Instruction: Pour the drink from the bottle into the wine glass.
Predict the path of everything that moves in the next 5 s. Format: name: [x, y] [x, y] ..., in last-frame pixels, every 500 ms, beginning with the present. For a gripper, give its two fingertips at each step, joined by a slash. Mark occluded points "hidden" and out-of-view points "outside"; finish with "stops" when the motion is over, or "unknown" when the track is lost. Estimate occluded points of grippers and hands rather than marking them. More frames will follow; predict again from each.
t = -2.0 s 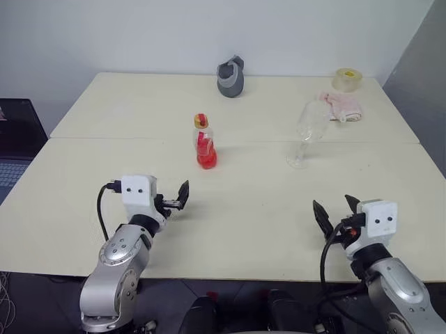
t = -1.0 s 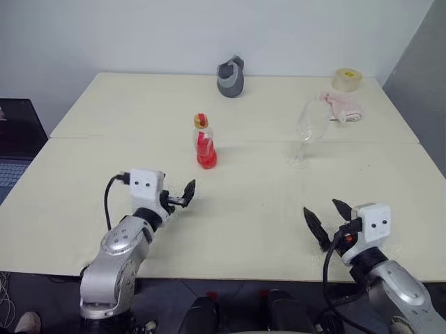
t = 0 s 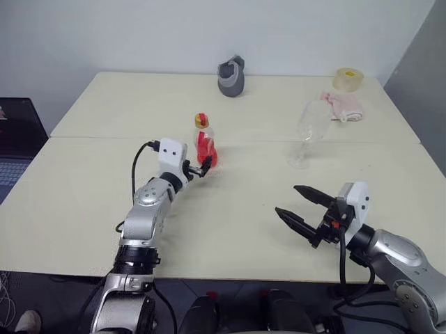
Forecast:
plastic bottle of red drink: [204, 143] [204, 143] [204, 143] [214, 144] [228, 145] [236, 152] [232, 160] [227, 169] [228, 172] [231, 164] [233, 158]
yellow bottle cap with red tape: [201, 120] [201, 120] [201, 120] [210, 119] [226, 117] [236, 121] [231, 128] [226, 135] [226, 139] [229, 133] [232, 129]
left gripper: [181, 148]/[211, 156] [187, 139]/[215, 146] [192, 133]/[220, 138] [207, 134]/[227, 138] [225, 135]/[242, 143] [237, 141]/[251, 150] [237, 148]/[249, 158] [236, 155]/[247, 165] [236, 159]/[247, 169] [236, 151]/[249, 160] [237, 147]/[250, 155]
right gripper: [275, 207]/[293, 186] [275, 209]/[294, 188] [276, 210]/[296, 189] [261, 184]/[283, 165] [237, 141]/[260, 125] [223, 125]/[243, 110] [217, 129]/[229, 115] [210, 133]/[215, 120] [217, 127]/[223, 109] [218, 120]/[234, 101] [219, 120]/[238, 101]

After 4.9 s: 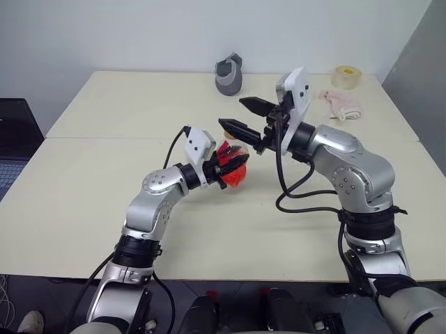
plastic bottle of red drink: [233, 159] [234, 158] [230, 164] [218, 177] [215, 166] [216, 160] [218, 156] [221, 153] stops
yellow bottle cap with red tape: [232, 129] [234, 128] [230, 134] [217, 145] [213, 135] [215, 129] [217, 126] [219, 123] [222, 119] stops
left gripper: [236, 147]/[249, 155] [239, 145]/[251, 154] [237, 152]/[248, 161] [226, 166]/[238, 176] [221, 154]/[234, 164] [222, 149]/[234, 158] [222, 146]/[236, 155] [224, 144]/[238, 152] stops
right gripper: [218, 120]/[239, 99] [222, 122]/[234, 109] [218, 132]/[225, 121] [220, 146]/[220, 127] [223, 138]/[235, 113] [232, 133]/[249, 108] [241, 129]/[261, 106] [243, 130]/[264, 107] [207, 124]/[228, 99] [210, 123]/[231, 100] [228, 124]/[248, 102]

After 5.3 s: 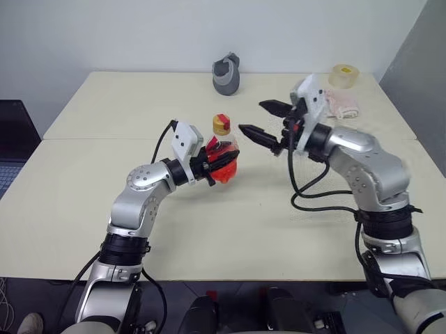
right gripper: [238, 125]/[259, 103] [225, 126]/[245, 103] [209, 125]/[230, 101] [207, 122]/[229, 98] [219, 122]/[239, 98] [220, 126]/[240, 101] [216, 126]/[236, 101] [228, 130]/[246, 105] [224, 130]/[243, 108] [209, 123]/[229, 103] [214, 113]/[222, 105]

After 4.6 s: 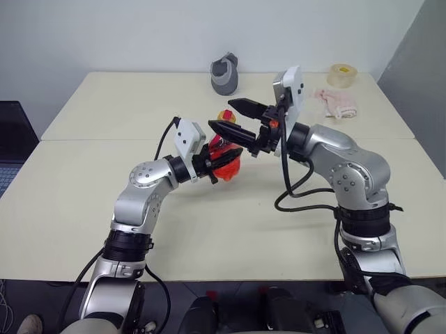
plastic bottle of red drink: [226, 150] [225, 151] [225, 151] [226, 153] [226, 154] [226, 151] [225, 151] [225, 152] [223, 156] [216, 161] [217, 160]
yellow bottle cap with red tape: [226, 118] [224, 124] [224, 124] [225, 124] [225, 124] [226, 120] [225, 121] [224, 119] [234, 115] [267, 144] [288, 168]
left gripper: [230, 140]/[243, 148] [230, 141]/[243, 149] [230, 141]/[243, 149] [231, 144]/[243, 152] [231, 145]/[243, 153] [231, 141]/[244, 150] [230, 142]/[243, 151] [229, 143]/[242, 151] [228, 147]/[241, 155] [222, 152]/[234, 160] [222, 150]/[235, 158]
right gripper: [208, 122]/[228, 102] [216, 111]/[220, 106] [216, 110]/[220, 106] [221, 106]/[225, 103] [225, 107]/[231, 99] [218, 129]/[233, 111] [211, 128]/[226, 109] [210, 121]/[219, 109] [220, 117]/[227, 106] [254, 146]/[261, 137] [275, 165]/[286, 159]

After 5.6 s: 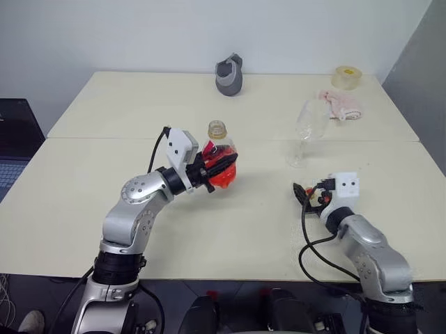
plastic bottle of red drink: [220, 156] [178, 124] [160, 127] [150, 141] [146, 145] [146, 145] [146, 145] [145, 146] [144, 146] [140, 147] [138, 148]
clear wine glass: [308, 133] [308, 133] [309, 133] [311, 134] [309, 133] [308, 133] [308, 133] [308, 133] [308, 133] [305, 130] [265, 126]
left gripper: [225, 146]/[238, 154] [172, 114]/[191, 116] [150, 118]/[171, 119] [139, 133]/[160, 132] [132, 142]/[165, 142] [122, 154]/[159, 153] [154, 170]/[185, 179] [190, 176]/[215, 195] [198, 180]/[220, 202] [195, 183]/[217, 204] [168, 196]/[194, 212]
right gripper: [293, 183]/[312, 182] [257, 170]/[280, 149] [243, 165]/[264, 140] [237, 162]/[258, 138] [238, 164]/[259, 140] [244, 172]/[265, 148] [279, 172]/[304, 159] [291, 160]/[318, 154] [287, 151]/[313, 146] [286, 146]/[301, 143] [249, 146]/[256, 143]

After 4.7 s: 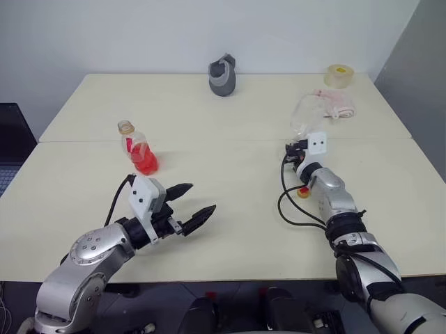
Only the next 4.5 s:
plastic bottle of red drink: [138, 148] [139, 147] [142, 147] [143, 147] [144, 146] [144, 146] [144, 146] [147, 146] [150, 147] [153, 147]
clear wine glass: [303, 128] [247, 130] [225, 149] stops
left gripper: [194, 184]/[216, 205] [155, 203]/[184, 215] [139, 208]/[172, 219] [139, 194]/[171, 203] [121, 182]/[155, 186] [122, 166]/[156, 169] [124, 151]/[159, 154] [131, 147]/[160, 149] [138, 143]/[160, 144] [144, 141]/[162, 141]
right gripper: [286, 145]/[295, 143] [233, 150]/[240, 148] [218, 169]/[227, 163] [219, 176]/[238, 162] [244, 196]/[256, 173] [241, 191]/[255, 168] [240, 188]/[256, 164] [242, 185]/[257, 162] [244, 183]/[259, 159] [245, 181]/[261, 157]

